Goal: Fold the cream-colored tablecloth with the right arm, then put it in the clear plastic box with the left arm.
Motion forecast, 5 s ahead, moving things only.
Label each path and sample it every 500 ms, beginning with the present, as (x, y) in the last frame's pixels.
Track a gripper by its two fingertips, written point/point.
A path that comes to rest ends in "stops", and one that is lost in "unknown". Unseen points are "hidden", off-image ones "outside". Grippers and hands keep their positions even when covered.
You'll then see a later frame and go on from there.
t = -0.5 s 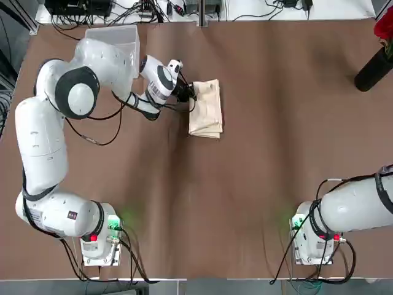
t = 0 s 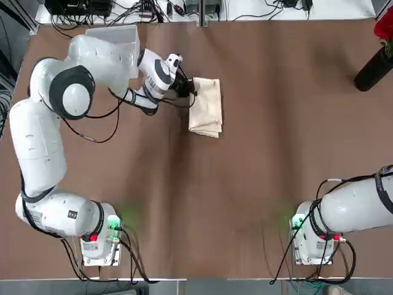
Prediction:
cream-colored tablecloth: (206, 107) (178, 93) (151, 79) (125, 65) (108, 58) (100, 56) (99, 57) (101, 53) (104, 51) (109, 49) (112, 50)
left gripper: (196, 94)/(196, 91) (172, 76)/(171, 73) (148, 59)/(147, 55) (124, 43)/(123, 40) (107, 37)/(108, 34) (100, 38)/(102, 35) (101, 41)/(102, 38) (104, 40)/(107, 36) (108, 39)/(110, 35) (114, 37)/(116, 34) (110, 30)/(118, 26)

